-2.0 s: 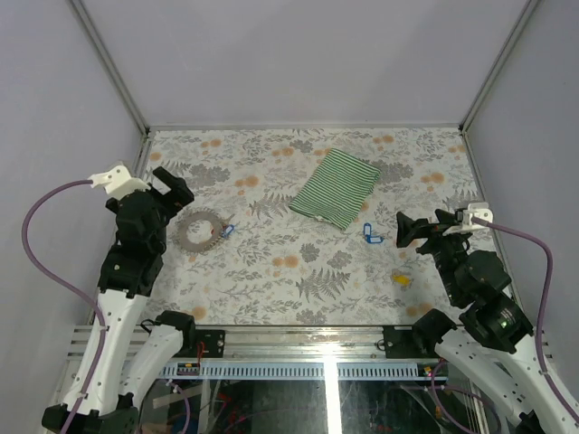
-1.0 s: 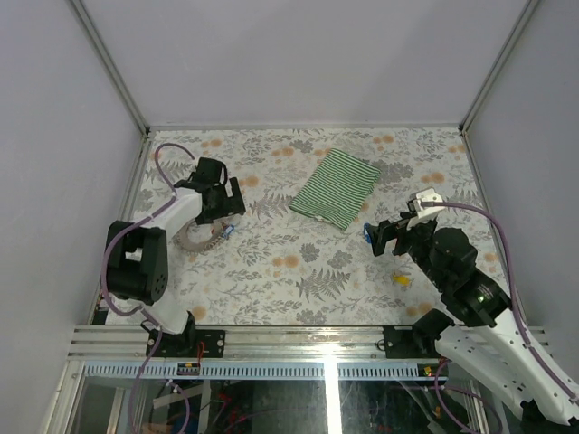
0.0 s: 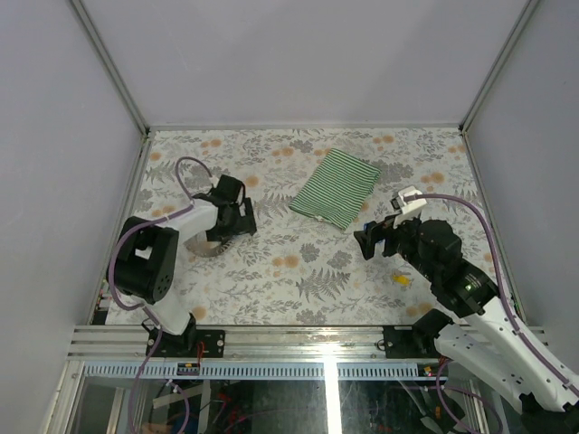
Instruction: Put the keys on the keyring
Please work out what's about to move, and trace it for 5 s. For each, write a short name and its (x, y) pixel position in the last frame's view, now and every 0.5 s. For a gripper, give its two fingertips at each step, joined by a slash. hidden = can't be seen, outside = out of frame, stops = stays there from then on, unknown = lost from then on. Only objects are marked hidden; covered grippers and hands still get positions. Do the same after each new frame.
metal ring disc with keyrings and key tags: (206, 236) (261, 271) (294, 279) (294, 279) (294, 279) (294, 279) (294, 279) (294, 279) (292, 279) (297, 263) (303, 243)
robot's left gripper: (223, 239)/(251, 231) (277, 270)/(308, 272) (298, 255)/(329, 262) (252, 251)/(275, 249) (259, 261)/(277, 260) (263, 261)/(279, 261) (265, 261)/(280, 262) (266, 262)/(281, 263) (269, 251)/(285, 252) (268, 224)/(291, 230) (289, 213)/(310, 232)
robot's right gripper: (355, 233)/(385, 219) (354, 232)/(383, 218) (365, 226)/(396, 218) (346, 236)/(375, 227) (334, 253)/(346, 249) (323, 270)/(336, 266) (321, 279)/(329, 276) (319, 279)/(323, 277) (319, 276)/(319, 276) (315, 259)/(315, 259) (319, 227)/(319, 227)

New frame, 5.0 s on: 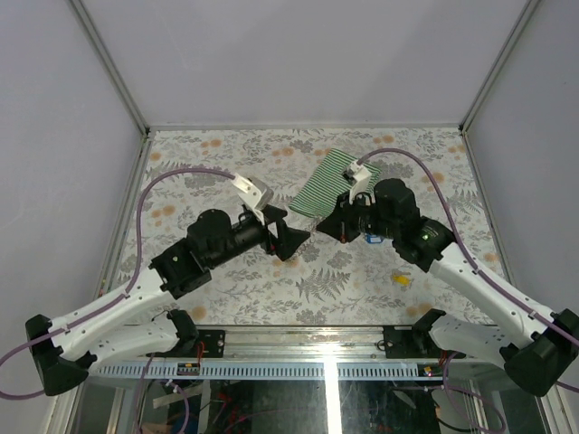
metal ring disc with keyrings and key tags: (303, 243) (316, 242) (314, 242) (312, 242) (310, 242) (308, 242) (306, 242) stops
robot's left gripper: (289, 213)/(310, 232) (303, 213)/(324, 239) (308, 211)/(324, 233) (314, 214)/(324, 229) (320, 217)/(324, 224) (318, 219)/(322, 226) (316, 225)/(320, 232) (315, 233)/(318, 241) stops
robot's right gripper: (319, 227)/(319, 227) (322, 217)/(322, 217) (324, 216)/(324, 216) (322, 219)/(322, 219) (322, 221)/(322, 221) (326, 219)/(333, 214) (340, 212)/(345, 208) (329, 226)/(335, 220) (322, 228)/(327, 225) (318, 232)/(323, 230) (314, 234)/(318, 233)

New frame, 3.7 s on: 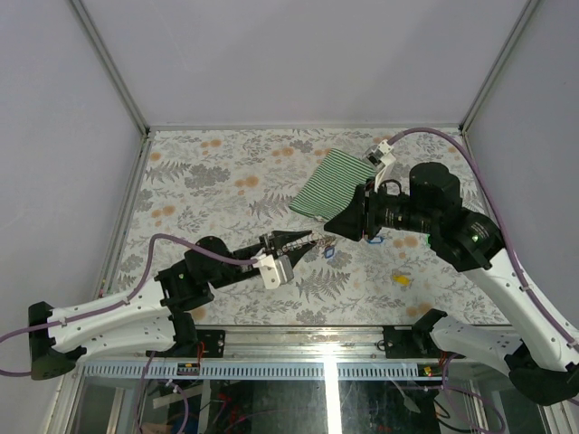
robot's right gripper: (325, 226)/(331, 222) (320, 230)/(325, 228) (316, 234)/(321, 232) (314, 233)/(316, 232) (314, 233)/(315, 232) (318, 225)/(318, 225) (326, 218)/(326, 218) (330, 223)/(330, 223) (327, 231)/(327, 231) (329, 234)/(329, 234) (329, 235)/(329, 235)

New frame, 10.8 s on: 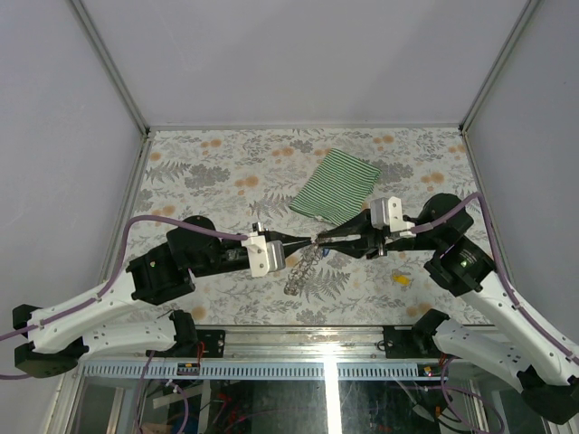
metal ring disc with keyrings and key tags: (305, 266) (306, 266) (308, 266) (309, 266) (310, 265) (312, 265) (313, 265) (314, 265) stops
robot's left gripper: (314, 242)/(314, 242) (313, 241)/(313, 241) (313, 235)/(313, 235) (315, 232)/(315, 233) (314, 232)/(315, 233) (298, 233)/(302, 250) (307, 235)/(311, 252) (313, 233)/(316, 246) (308, 228)/(312, 239) (315, 231)/(318, 242) (322, 238)/(325, 248)
robot's right gripper: (319, 244)/(318, 236) (318, 244)/(318, 235) (319, 242)/(320, 230) (315, 238)/(316, 229) (315, 232)/(315, 232) (324, 236)/(324, 236) (328, 234)/(328, 234) (327, 237)/(327, 237) (326, 230)/(326, 230) (327, 244)/(327, 244) (327, 247)/(327, 247)

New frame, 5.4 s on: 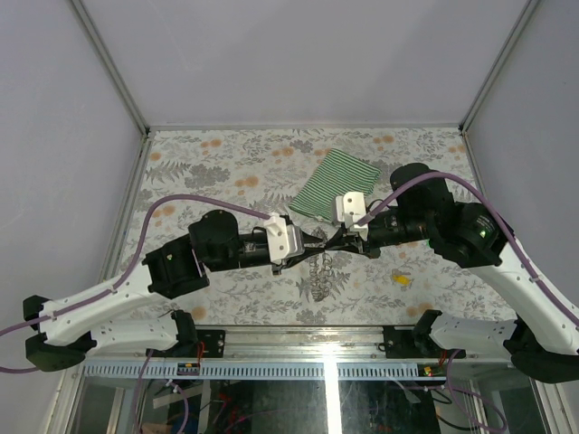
robot's left gripper: (325, 243)/(326, 249) (322, 247)/(322, 247) (315, 254)/(315, 255) (311, 250)/(311, 250) (312, 251)/(312, 251) (311, 251)/(311, 251) (313, 250)/(313, 250) (312, 249)/(313, 249) stops
robot's right gripper: (326, 247)/(326, 247) (326, 249)/(325, 242) (328, 247)/(329, 237) (319, 248)/(319, 239) (317, 251)/(316, 242) (315, 253)/(314, 244) (314, 251)/(313, 246) (315, 254)/(314, 243) (316, 252)/(316, 241) (320, 252)/(320, 241) (317, 248)/(317, 237)

